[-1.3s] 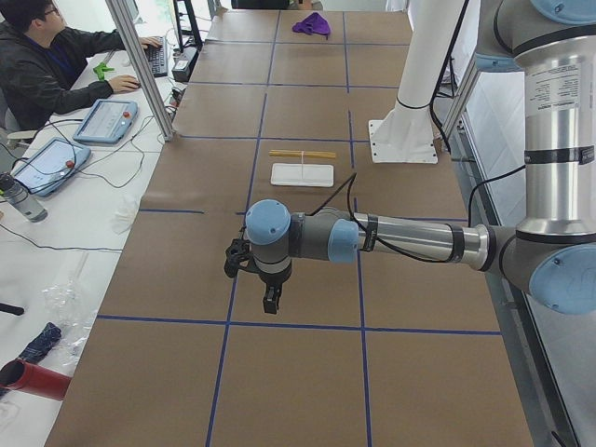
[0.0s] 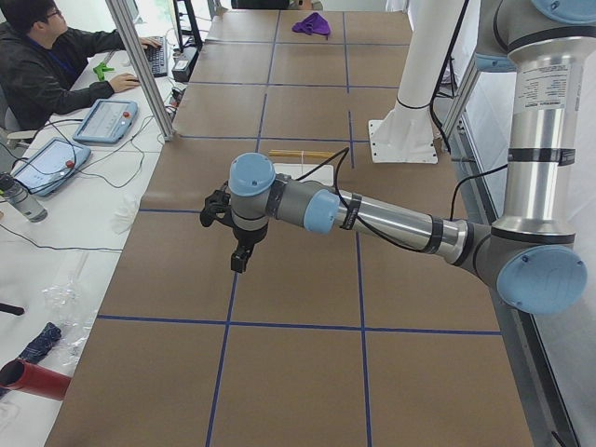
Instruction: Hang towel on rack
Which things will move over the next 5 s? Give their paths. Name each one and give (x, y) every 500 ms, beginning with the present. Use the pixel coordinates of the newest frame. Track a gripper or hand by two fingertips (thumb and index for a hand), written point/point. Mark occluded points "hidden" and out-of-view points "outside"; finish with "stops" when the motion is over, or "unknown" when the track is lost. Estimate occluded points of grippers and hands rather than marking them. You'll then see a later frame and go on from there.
purple towel: (312, 25) (312, 25) (312, 25) (310, 25) (297, 22) (284, 20) (272, 27) (261, 35) hidden hidden hidden
hand on the left: (131, 78)/(141, 83) (131, 78)/(141, 83) (131, 78)/(141, 83) (131, 78)/(141, 83) (131, 78)/(141, 83) (131, 78)/(141, 83) (131, 78)/(141, 82) (130, 77)/(139, 81) (114, 69)/(122, 71) (84, 54)/(91, 52) (45, 36)/(52, 30)
hand on the right: (147, 47)/(161, 46) (147, 47)/(161, 46) (147, 47)/(160, 46) (147, 47)/(160, 46) (145, 47)/(156, 46) (144, 48)/(152, 47) (128, 54)/(139, 51) (109, 60)/(121, 59) (89, 67)/(92, 77) (80, 71)/(82, 85) (77, 74)/(82, 86)
robot's left gripper: (235, 262)/(251, 234) (223, 251)/(241, 225) (221, 248)/(240, 222) (221, 246)/(240, 220) (221, 244)/(240, 219) (219, 242)/(238, 217) (210, 216)/(227, 190) (219, 175)/(228, 149) (250, 126)/(244, 102) (265, 96)/(251, 75) (274, 90)/(258, 72)
robot's right gripper: (302, 8)/outside (318, 17)/(309, 10) (315, 20)/(307, 15) (316, 22)/(309, 17) (312, 19)/(312, 18) (289, 10)/(288, 9) (270, 11)/(269, 10) (262, 25)/(261, 25) (258, 38)/(258, 37) (261, 52)/(261, 52) (272, 59)/(272, 59)

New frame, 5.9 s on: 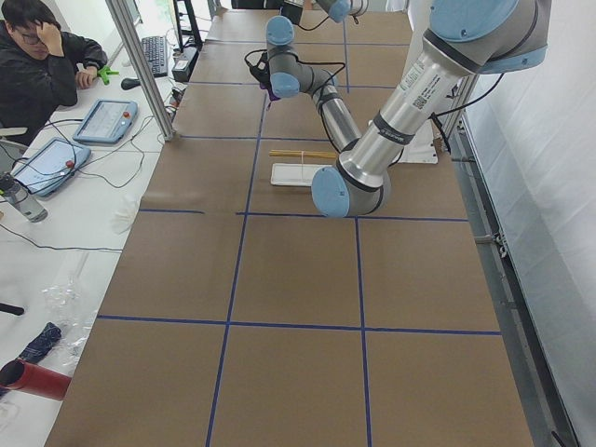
hand on the left: (38, 26)/(34, 34) (28, 25)/(28, 27) (19, 24)/(22, 19) (13, 24)/(17, 15) (12, 25)/(15, 16) (11, 27)/(12, 17) stops
robot's left gripper: (288, 87)/(271, 70) (289, 85)/(272, 69) (291, 81)/(275, 67) (288, 77)/(281, 69) (288, 75)/(281, 68) (285, 77)/(273, 66) (281, 76)/(265, 67) (279, 74)/(262, 67) (283, 73)/(265, 67) stops
robot's right gripper: (279, 59)/(279, 59) (279, 58)/(279, 58) (279, 57)/(279, 57) (279, 57)/(279, 57) (279, 56)/(279, 56) (277, 52)/(277, 52) (274, 51)/(274, 51) stops

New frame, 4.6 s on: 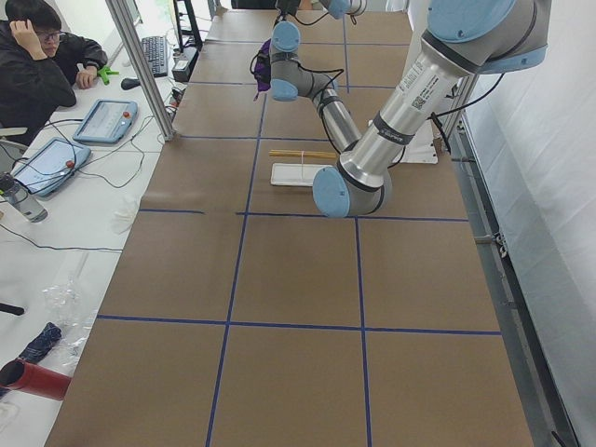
purple towel: (269, 68) (272, 73) (273, 74) (274, 75) (275, 82) (276, 94) (278, 107) (286, 132) (289, 144) (290, 152) (290, 158)
hand on the left: (11, 30)/(11, 21) (11, 30)/(11, 21) (11, 30)/(11, 22) (11, 31)/(10, 23) (19, 32)/(18, 25) (34, 34)/(32, 28) (49, 36)/(46, 31) (48, 44)/(42, 46) (47, 46)/(40, 52) stops
robot's left gripper: (285, 72)/(266, 66) (283, 70)/(264, 64) (276, 70)/(269, 67) (276, 69)/(269, 67) (274, 69)/(271, 67) (273, 68)/(272, 68) (273, 74)/(273, 74) (278, 97)/(278, 97) (285, 130)/(285, 130) (290, 158)/(290, 158) (291, 171)/(290, 170)
robot's right gripper: (270, 48)/(270, 48) (273, 50)/(273, 51) (274, 53)/(274, 53) (274, 54)/(274, 54) (274, 54)/(274, 54) (275, 56)/(276, 56) (278, 59)/(281, 57) (280, 63)/(282, 56) (281, 61)/(280, 51) (280, 54)/(277, 44) (280, 49)/(276, 39)

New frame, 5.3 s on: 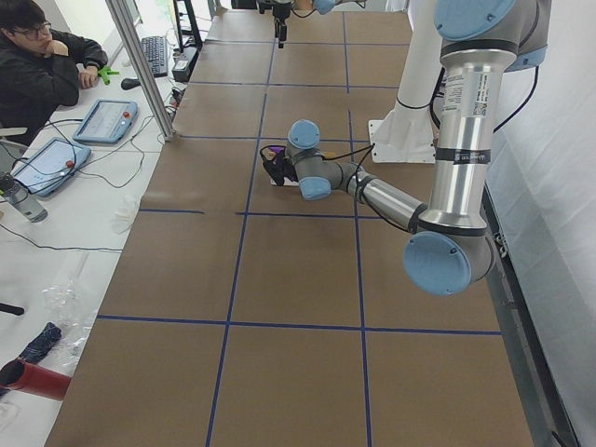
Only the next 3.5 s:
robot's left gripper: (291, 176)/(288, 173) (291, 189)/(284, 171) (268, 220)/(272, 195) (249, 261)/(264, 238) (270, 311)/(281, 281) (279, 312)/(284, 278) (274, 302)/(280, 268) (273, 301)/(279, 267)
robot's right gripper: (280, 48)/(276, 38) (279, 45)/(276, 35) (276, 32)/(272, 22) (281, 12)/(277, 4) (290, 6)/outside stops

